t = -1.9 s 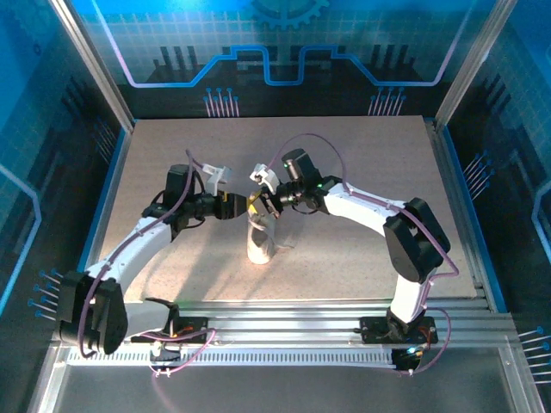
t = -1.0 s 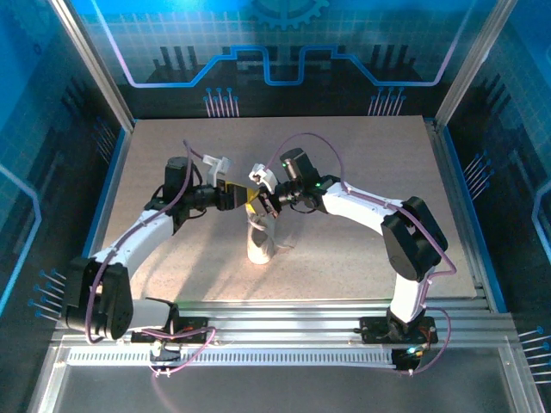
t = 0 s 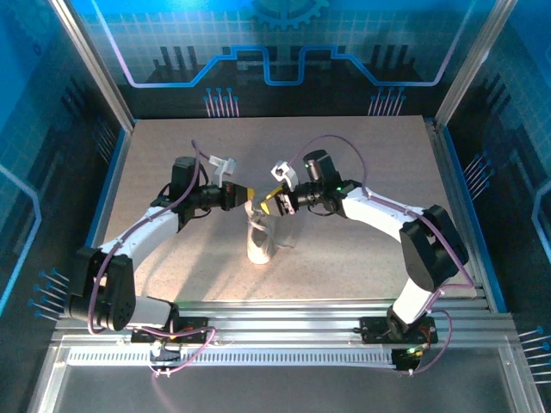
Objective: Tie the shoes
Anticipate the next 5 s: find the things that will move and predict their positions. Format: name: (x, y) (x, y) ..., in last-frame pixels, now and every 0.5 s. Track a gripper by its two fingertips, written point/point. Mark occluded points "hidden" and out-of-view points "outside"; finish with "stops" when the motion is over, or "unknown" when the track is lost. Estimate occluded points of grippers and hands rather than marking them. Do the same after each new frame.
robot's right gripper: (263, 206)/(267, 200) (259, 204)/(263, 201) (260, 210)/(263, 208) (267, 210)/(267, 210) (273, 206)/(273, 206) (275, 204)/(280, 202) (278, 234)/(284, 227) (277, 234)/(282, 226) (278, 230)/(284, 221) (278, 229)/(280, 227) (278, 225)/(279, 223)

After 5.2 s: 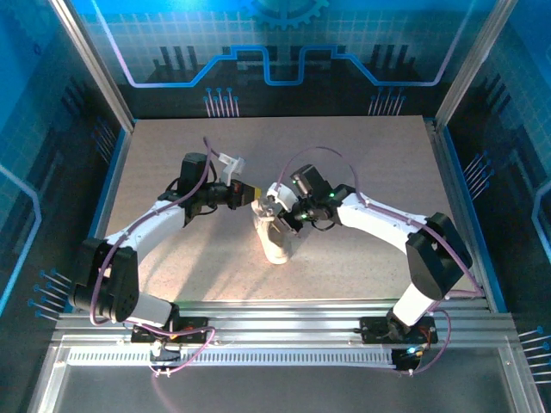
robot's left gripper: (260, 192)/(260, 192) (261, 193)/(261, 193) (264, 194)/(264, 194) (265, 195)/(265, 195) (265, 194)/(265, 194) (265, 194)/(265, 195) (266, 196)/(266, 196) (264, 195)/(264, 195) (264, 195)/(264, 195) (264, 196)/(264, 196) (262, 203)/(262, 203)
robot's right gripper: (275, 224)/(276, 222) (270, 214)/(273, 213) (278, 217)/(285, 214) (271, 206)/(279, 203) (267, 207)/(273, 205) (267, 213)/(273, 210) (275, 211)/(275, 211) (279, 206)/(281, 205) (277, 198)/(283, 195) (268, 211)/(274, 209) (276, 211)/(276, 211)

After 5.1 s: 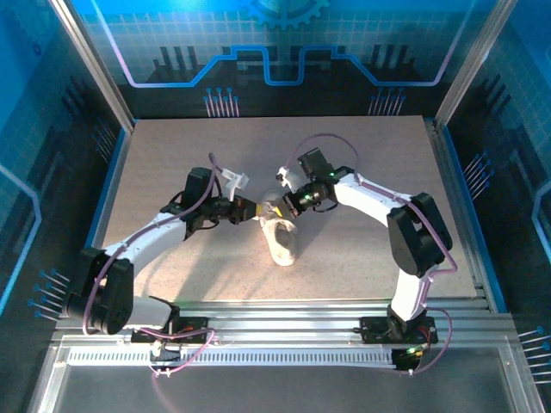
robot's left gripper: (260, 208)/(260, 208) (253, 216)/(258, 218) (245, 205)/(255, 218) (266, 201)/(271, 220) (275, 206)/(279, 226) (277, 207)/(279, 222) (277, 206)/(279, 213) (280, 210)/(280, 210) stops
robot's right gripper: (278, 211)/(278, 211) (279, 209)/(279, 209) (280, 210)/(280, 210) (280, 212)/(280, 212) (281, 212)/(281, 212) (281, 212)/(281, 212) (281, 212)/(281, 212) (287, 207)/(289, 205) (292, 204)/(295, 203) (288, 208)/(291, 207) (285, 213)/(289, 212)

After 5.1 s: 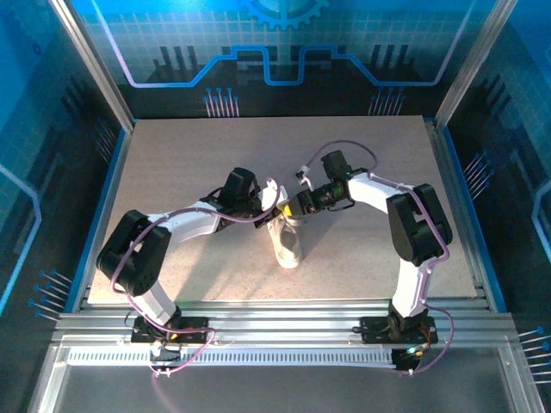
robot's left gripper: (282, 208)/(282, 208) (281, 210)/(281, 210) (277, 204)/(281, 214) (254, 197)/(260, 211) (266, 187)/(268, 204) (271, 192)/(270, 206) (263, 217)/(263, 217) (265, 230)/(265, 230) (262, 235)/(262, 235) (262, 238)/(263, 238) (264, 230)/(264, 230)
robot's right gripper: (285, 213)/(289, 212) (286, 214)/(286, 214) (290, 206)/(290, 206) (291, 209)/(291, 209) (292, 208)/(292, 208) (292, 208)/(292, 208) (292, 207)/(292, 207) (290, 205)/(290, 205) (287, 201)/(287, 201) (288, 197)/(293, 195) (287, 210)/(289, 209)

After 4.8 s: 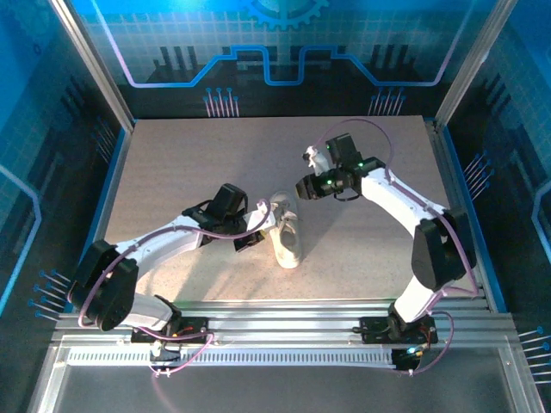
robot's left gripper: (263, 235)/(263, 235) (265, 228)/(265, 228) (266, 220)/(266, 220) (266, 211)/(266, 211) (266, 210)/(266, 210) (265, 208)/(265, 208) (264, 211)/(264, 211) (262, 217)/(262, 217) (268, 231)/(268, 231) (266, 240)/(272, 242) (251, 211)/(259, 216)
robot's right gripper: (297, 192)/(302, 190) (278, 224)/(281, 223) (283, 220)/(286, 219) (275, 221)/(281, 218) (265, 227)/(272, 219) (273, 226)/(278, 219) (279, 219)/(279, 219) (290, 221)/(290, 221) (303, 222)/(303, 222) (309, 233)/(309, 233) (304, 235)/(309, 232)

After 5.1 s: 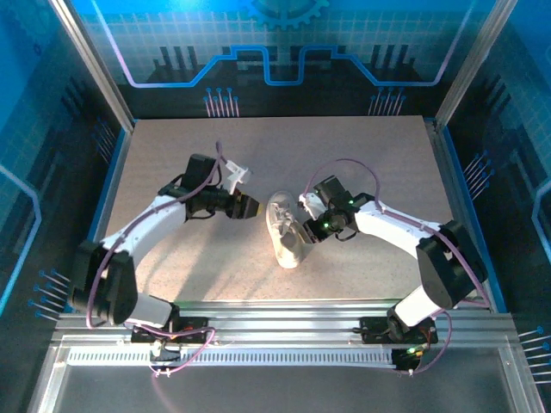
robot's left gripper: (255, 203)/(262, 208) (264, 201)/(270, 204) (265, 199)/(269, 202) (270, 200)/(273, 205) (273, 196)/(275, 206) (268, 195)/(269, 210) (277, 203)/(275, 219) (279, 211)/(279, 216) (279, 215)/(279, 215) (276, 214)/(276, 214) (272, 217)/(272, 217)
robot's right gripper: (304, 235)/(310, 231) (296, 210)/(306, 208) (280, 205)/(290, 204) (283, 207)/(291, 206) (283, 210)/(289, 209) (285, 212)/(286, 212) (280, 211)/(280, 211) (280, 213)/(280, 213) (283, 213)/(283, 213) (283, 212)/(283, 212) (284, 211)/(291, 208)

